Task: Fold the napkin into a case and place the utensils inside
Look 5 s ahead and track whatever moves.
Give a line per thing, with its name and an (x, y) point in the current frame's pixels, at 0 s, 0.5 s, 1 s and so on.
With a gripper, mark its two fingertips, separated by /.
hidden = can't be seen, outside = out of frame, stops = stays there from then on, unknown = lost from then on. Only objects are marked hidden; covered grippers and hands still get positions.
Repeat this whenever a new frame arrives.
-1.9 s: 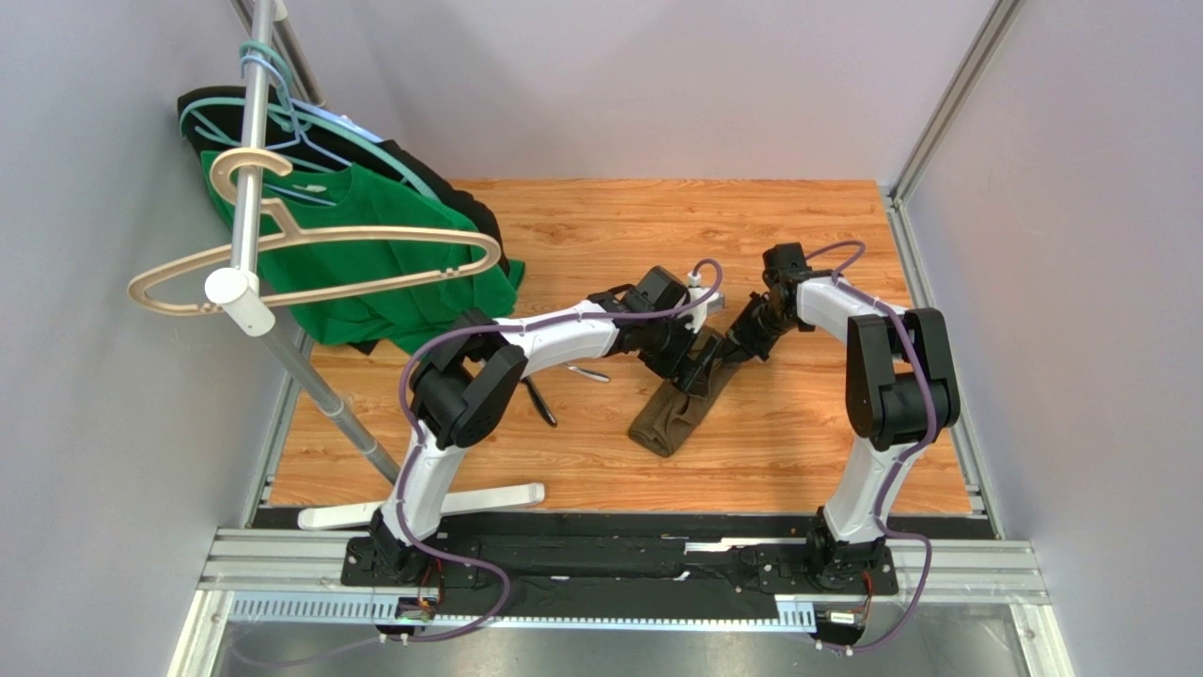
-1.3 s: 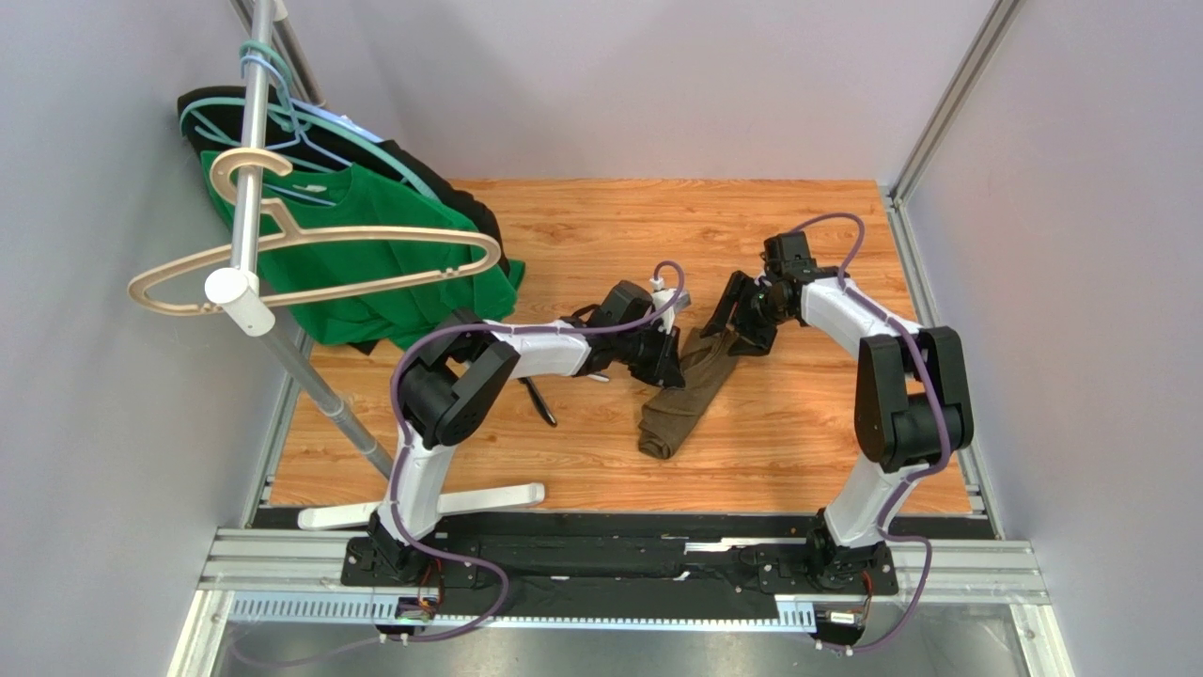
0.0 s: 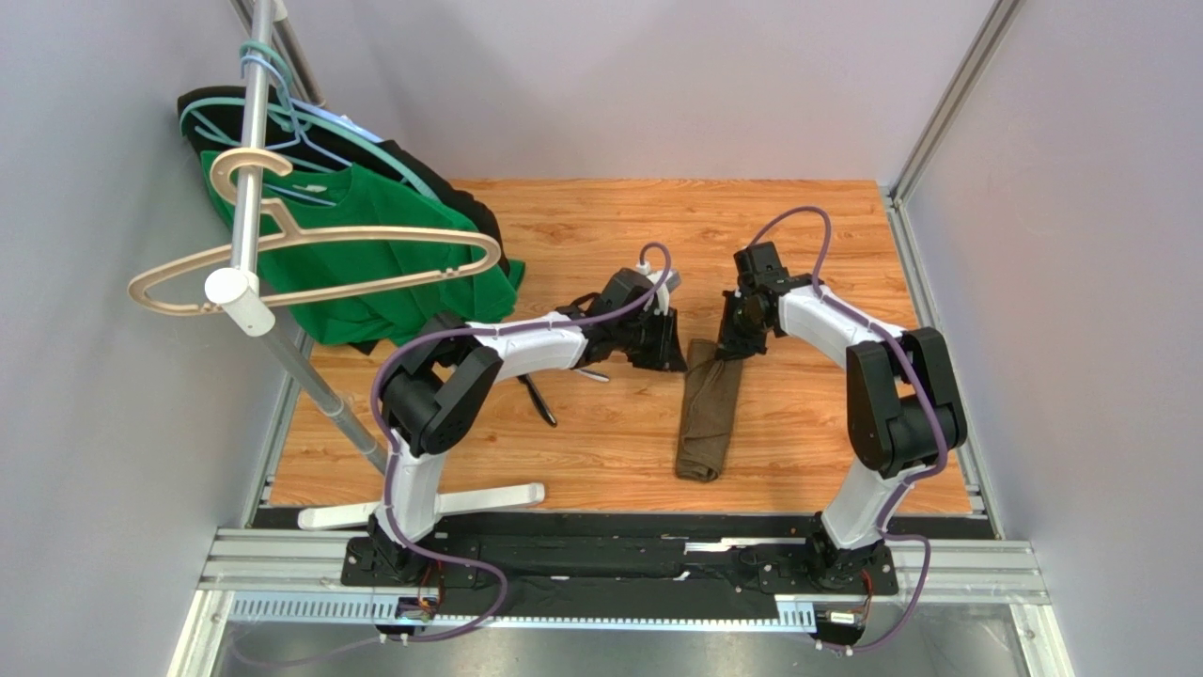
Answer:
brown napkin: (709, 410) (709, 408) (703, 414) (703, 412) (703, 413) (703, 414) (703, 420) (696, 424) (692, 425) (683, 422) (664, 416)
robot's right gripper: (721, 356)/(721, 356) (710, 352)/(710, 352) (701, 362)/(701, 362) (704, 357)/(704, 357) (701, 357)/(701, 357) (697, 359)/(697, 359) (694, 369)/(694, 369) (690, 375)/(690, 375) (687, 379)/(687, 379) (680, 367)/(680, 367) (672, 361)/(672, 361)

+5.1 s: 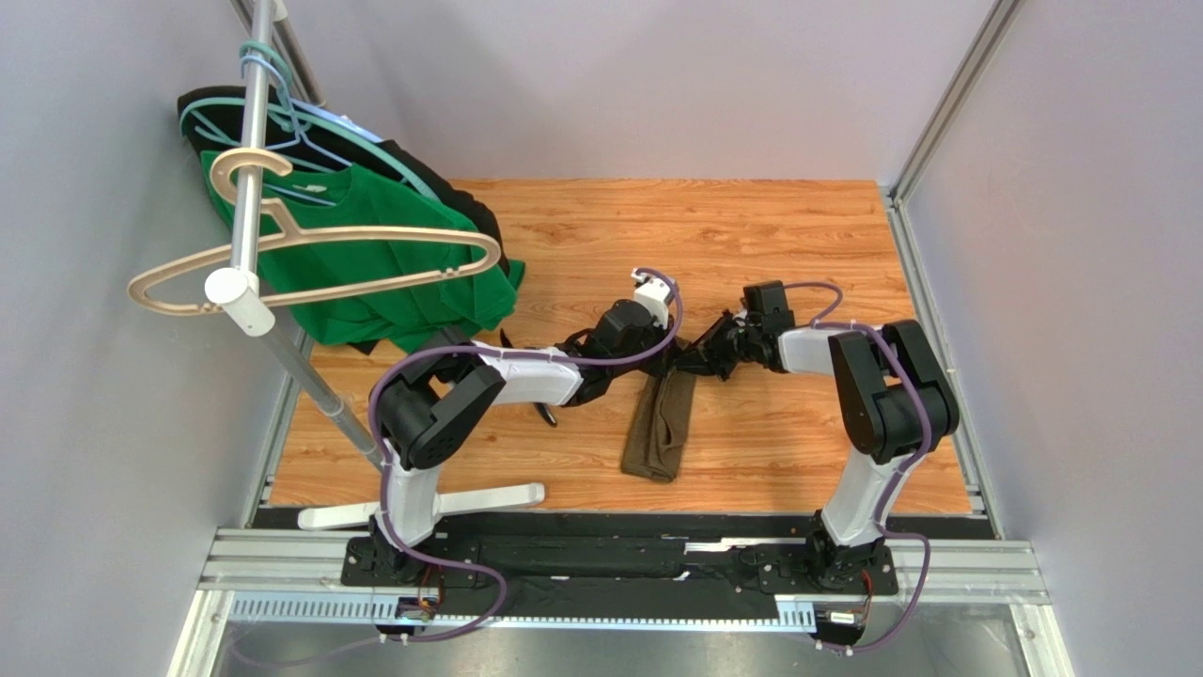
robot's left gripper: (682, 352)/(682, 352) (667, 350)/(676, 354) (641, 351)/(682, 369) (637, 354)/(676, 370) (650, 360)/(658, 363) (658, 368)/(663, 369) (663, 371)/(664, 371) (655, 371)/(675, 374) (642, 363)/(651, 364) (652, 354)/(652, 354) (653, 356)/(653, 356)

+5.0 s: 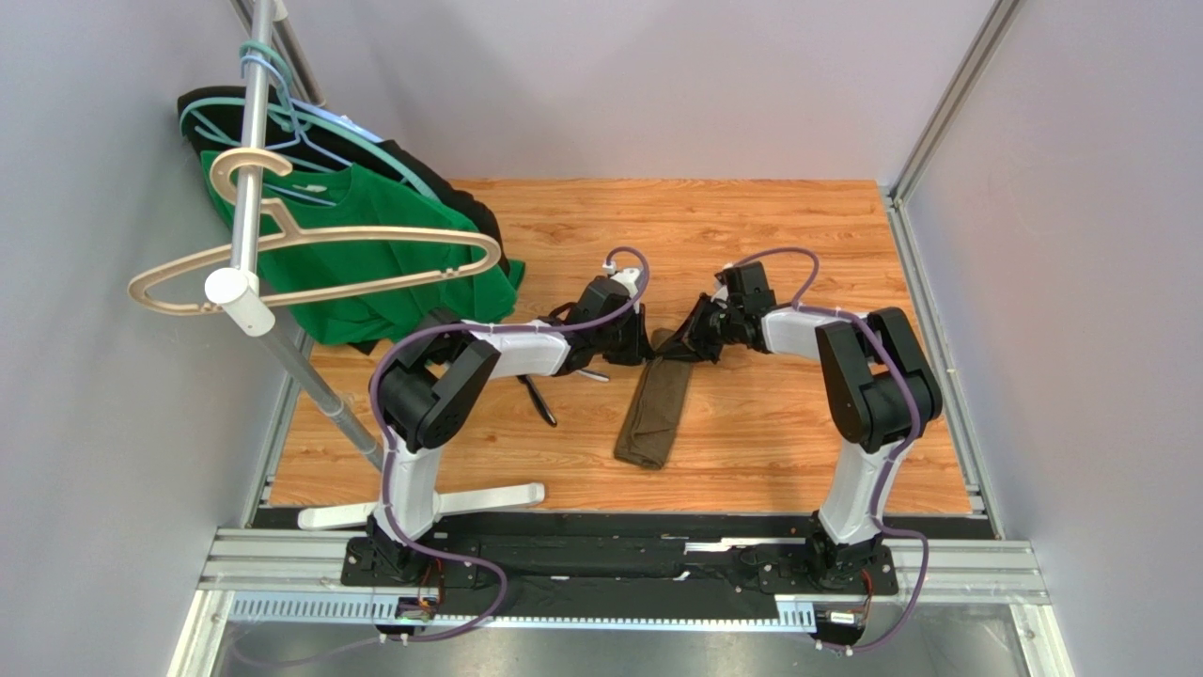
robot's left gripper: (654, 356)/(654, 356) (635, 356)/(659, 359) (648, 367)/(648, 367) (650, 368)/(650, 368) (650, 368)/(650, 368) (650, 366)/(650, 366) (642, 365)/(653, 366) (656, 306)/(656, 306) (649, 331)/(649, 331) stops
robot's right gripper: (659, 352)/(659, 352) (654, 351)/(655, 353) (654, 346)/(662, 354) (664, 353)/(664, 353) (660, 349)/(660, 349) (652, 341)/(652, 341) (648, 337)/(648, 337) (649, 337)/(649, 337) (650, 337)/(650, 337) (672, 342)/(672, 342) (654, 378)/(654, 378)

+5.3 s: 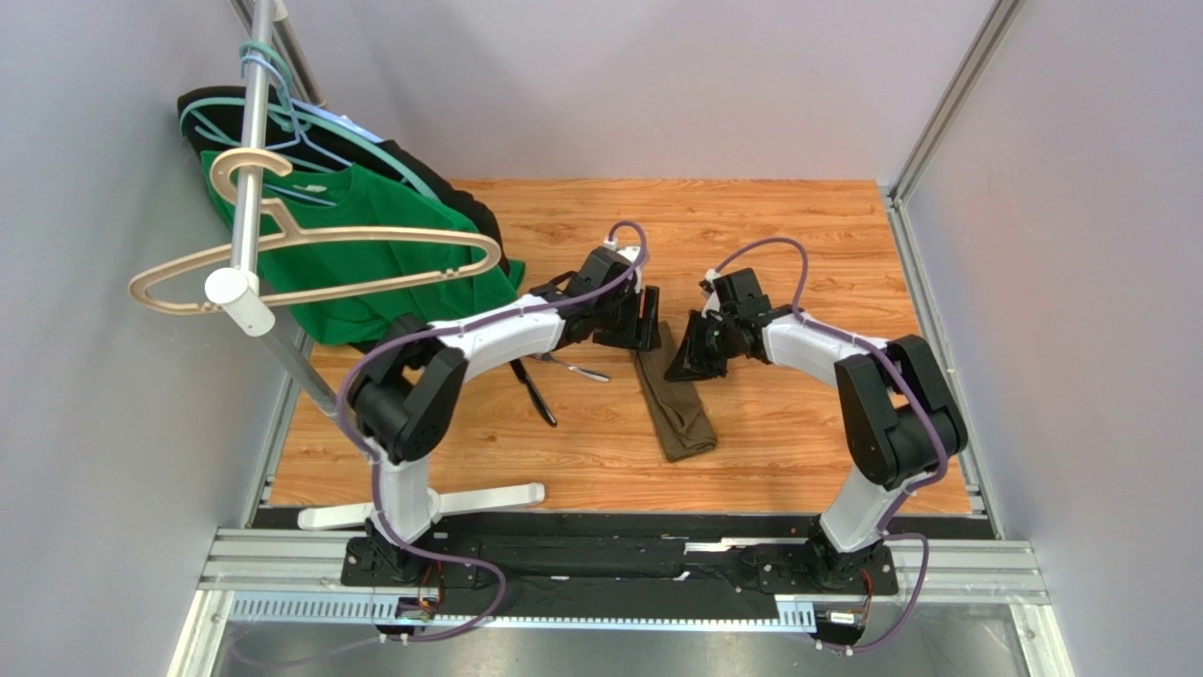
brown napkin: (671, 393) (671, 391) (671, 393) (669, 393) (649, 386) (636, 376) (645, 384) (672, 386) stops
robot's left gripper: (631, 341)/(660, 345) (600, 376)/(628, 378) (580, 368)/(608, 371) (576, 368)/(603, 373) (575, 371)/(602, 375) (578, 374)/(605, 378) (587, 379)/(613, 382) (618, 376)/(639, 379) (665, 349)/(676, 351) stops
robot's right gripper: (667, 376)/(667, 376) (654, 397)/(677, 396) (647, 413)/(671, 403) (656, 413)/(663, 409) (647, 391)/(647, 391) (628, 380)/(628, 380) (651, 388)/(651, 388) (689, 393)/(694, 402) (698, 384)/(704, 388) (706, 436)/(707, 437) (699, 444)/(700, 445)

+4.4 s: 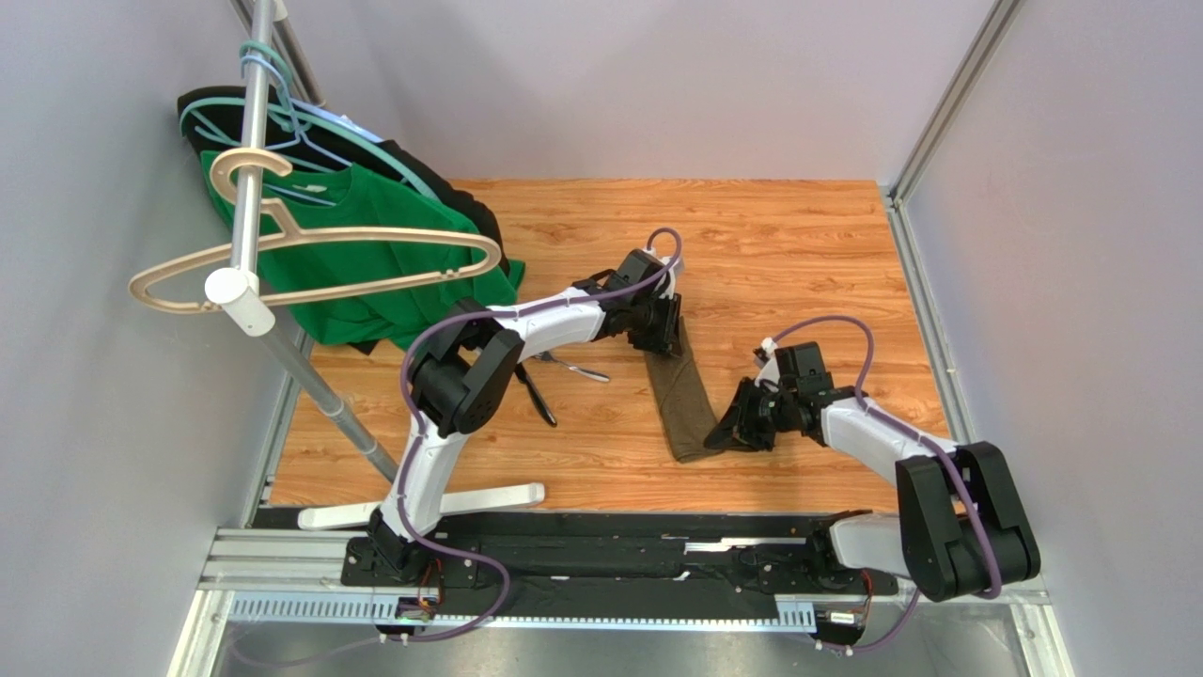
brown napkin: (680, 389) (680, 389) (678, 389) (678, 388) (677, 387) (674, 387) (673, 387) (673, 389) (675, 379) (690, 367) (710, 354)
robot's left gripper: (671, 351)/(679, 353) (670, 349)/(680, 351) (669, 333)/(670, 334) (682, 324)/(682, 324) (689, 322)/(689, 322) (675, 291)/(701, 292) (671, 394)/(671, 394) (674, 428)/(674, 428) (650, 408)/(650, 408) (650, 341)/(650, 341) (704, 307)/(704, 307)
robot's right gripper: (706, 441)/(707, 442) (701, 445)/(702, 446) (702, 442)/(704, 443) (702, 442)/(703, 442) (688, 446)/(689, 446) (677, 430)/(679, 432) (696, 338)/(701, 340) (677, 335)/(677, 336) (708, 344)/(708, 344) (733, 378)/(733, 378) (731, 383)/(731, 384)

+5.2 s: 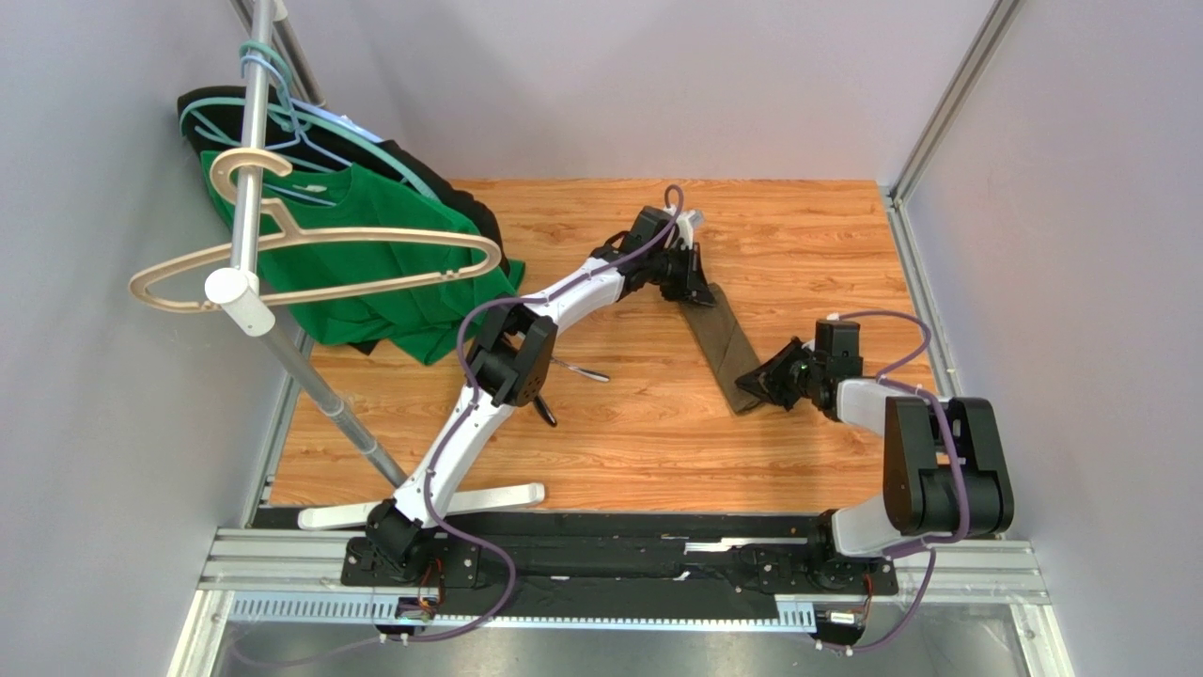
silver fork: (566, 365) (566, 365) (566, 365) (568, 366) (594, 378) (656, 401) (688, 444) (692, 453) (706, 432) (722, 404) (722, 359)
robot's left gripper: (714, 302)/(714, 302) (676, 257)/(705, 262) (585, 306)/(604, 328) (562, 359)/(577, 384) (563, 360)/(577, 384) (615, 350)/(632, 367) (623, 373)/(628, 415) (643, 383)/(638, 427) (656, 402)/(652, 423) (673, 364)/(673, 364) (673, 319)/(673, 319)
robot's right gripper: (740, 380)/(741, 380) (724, 331)/(752, 341) (587, 344)/(610, 328) (534, 369)/(550, 346) (566, 361)/(571, 355) (631, 350)/(635, 348) (653, 413)/(654, 414) (662, 420)/(662, 421) (665, 417)/(664, 419) (685, 363)/(694, 369) (800, 360)/(803, 361)

